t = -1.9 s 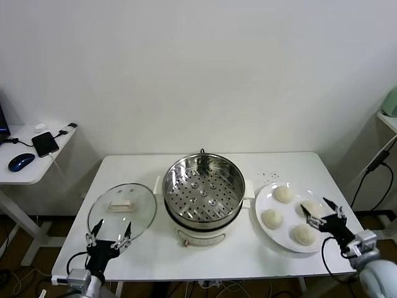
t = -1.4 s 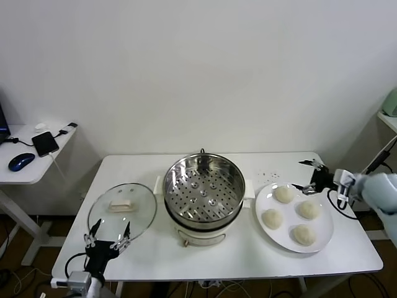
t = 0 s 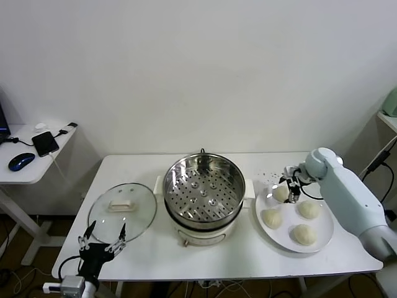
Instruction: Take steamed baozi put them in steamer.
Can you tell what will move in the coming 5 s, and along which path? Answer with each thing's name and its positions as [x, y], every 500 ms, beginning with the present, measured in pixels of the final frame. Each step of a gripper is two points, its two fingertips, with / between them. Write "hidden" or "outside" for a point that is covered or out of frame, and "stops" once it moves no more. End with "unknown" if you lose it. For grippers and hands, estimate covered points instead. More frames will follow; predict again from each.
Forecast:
white baozi: [282, 194] [282, 194] [282, 194] [285, 188] [264, 156] [229, 156] [202, 157] [202, 163] [202, 169] [202, 173] [202, 173]
robot's right gripper: [281, 186]/[285, 206] [282, 187]/[287, 207] [282, 190]/[285, 205] [282, 179]/[285, 193] [249, 146]/[253, 160] [202, 147]/[213, 158] [196, 159]/[210, 165] [194, 170]/[209, 175] [193, 171]/[214, 177] [201, 151]/[221, 164] [242, 138]/[251, 158]

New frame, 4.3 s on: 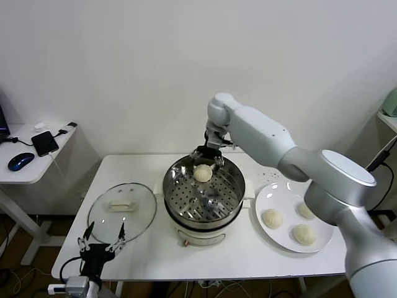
white baozi: [272, 218] [272, 218] [272, 218] [272, 218] [272, 218] [272, 218] [271, 218] [271, 213] [277, 194] [253, 170] [229, 172]
robot's left gripper: [93, 223]/[122, 224] [95, 221]/[124, 222] [98, 222]/[127, 223] [100, 225]/[129, 226] [100, 226]/[128, 227] [101, 225]/[129, 226] [101, 225]/[128, 226] [102, 224]/[129, 226] [104, 221]/[132, 222] [103, 221]/[130, 222] [101, 214]/[129, 216]
robot's right gripper: [195, 164]/[216, 172] [223, 138]/[236, 156] [262, 157]/[269, 178] [271, 193]/[280, 214] [270, 204]/[278, 225] [270, 209]/[278, 229] [270, 211]/[277, 231] [270, 212]/[275, 225] [276, 188]/[281, 202] [248, 163]/[252, 177] [208, 171]/[211, 184]

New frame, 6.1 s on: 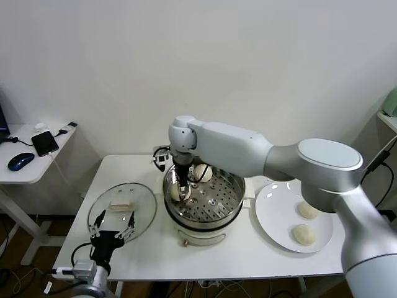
white baozi: [304, 234] [304, 234] [304, 234] [304, 234] [304, 234] [304, 234] [303, 234] [303, 228] [304, 218] [278, 196] [234, 166]
robot's left gripper: [104, 212]/[132, 213] [102, 213]/[131, 214] [103, 212]/[131, 213] [104, 219]/[133, 219] [103, 226]/[131, 226] [101, 229]/[130, 230] [102, 229]/[131, 230] [103, 228]/[132, 229] [104, 226]/[132, 227] [98, 224]/[127, 224] [96, 222]/[125, 223]
robot's right gripper: [181, 186]/[183, 203] [190, 174]/[193, 194] [252, 166]/[260, 189] [289, 203]/[300, 226] [301, 221]/[313, 245] [301, 224]/[312, 248] [299, 224]/[309, 247] [299, 227]/[306, 244] [301, 220]/[307, 234] [278, 176]/[284, 190] [225, 167]/[238, 178]

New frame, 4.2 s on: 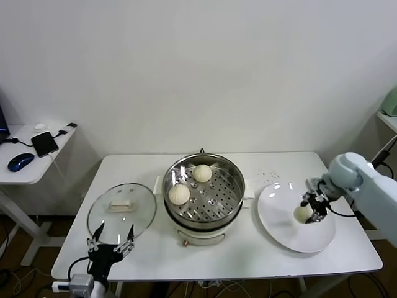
white baozi: [304, 214] [260, 184] [225, 175] [210, 193] [202, 208] [201, 211] stops
robot's left gripper: [103, 225]/[132, 226] [97, 223]/[127, 223] [97, 221]/[126, 221] [97, 219]/[126, 219] [97, 219]/[126, 219] [97, 219]/[126, 219] [98, 217]/[127, 217] [101, 218]/[130, 218] [102, 226]/[130, 225] [100, 229]/[128, 229] [100, 229]/[128, 229]
robot's right gripper: [298, 206]/[304, 220] [255, 164]/[262, 177] [213, 175]/[229, 183] [200, 197]/[217, 197] [195, 213]/[212, 211] [191, 218]/[216, 215] [210, 188]/[235, 201] [284, 177]/[297, 200] [314, 190]/[324, 213] [309, 199]/[318, 221] [309, 202]/[317, 223]

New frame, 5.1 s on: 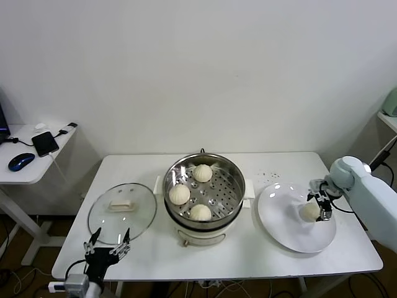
white baozi: [311, 212] [311, 211] [313, 206] [298, 185] [262, 161] [226, 169] [223, 183] [221, 185] stops
robot's left gripper: [100, 229]/[128, 229] [100, 229]/[128, 229] [102, 227]/[129, 227] [103, 223]/[130, 223] [103, 216]/[131, 217] [104, 211]/[131, 212] [107, 210]/[134, 212] [106, 211]/[134, 213] [108, 210]/[136, 210] [110, 202]/[138, 201] [104, 196]/[132, 196]
robot's right gripper: [309, 203]/[317, 223] [309, 205]/[315, 222] [312, 202]/[316, 216] [301, 182]/[305, 195] [255, 154]/[259, 167] [226, 167]/[230, 180] [224, 179]/[226, 191] [223, 176]/[225, 195] [223, 152]/[223, 173] [244, 110]/[229, 128] [290, 158]/[269, 160]

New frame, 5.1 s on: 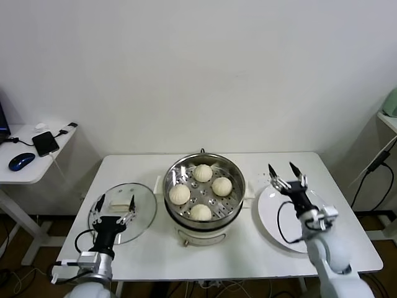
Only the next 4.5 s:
glass lid with cream handle: [122, 212] [122, 212] [122, 212] [122, 212] [122, 212] [122, 212] [122, 212] [121, 212] [114, 206] [107, 201]
robot's left gripper: [104, 196]/[132, 197] [94, 191]/[121, 197] [111, 188]/[122, 203] [114, 194]/[119, 209] [111, 193]/[115, 208] [110, 187]/[115, 202] [111, 183]/[117, 197] [113, 192]/[115, 198] [107, 197]/[108, 199] [91, 186]/[92, 187]
robot's right gripper: [293, 167]/[272, 168] [309, 199]/[286, 196] [316, 206]/[292, 202] [316, 207]/[292, 203] [317, 207]/[293, 202] [317, 208]/[294, 203] [318, 210]/[294, 205] [316, 209]/[292, 205] [313, 207]/[290, 203] [312, 206]/[288, 202]

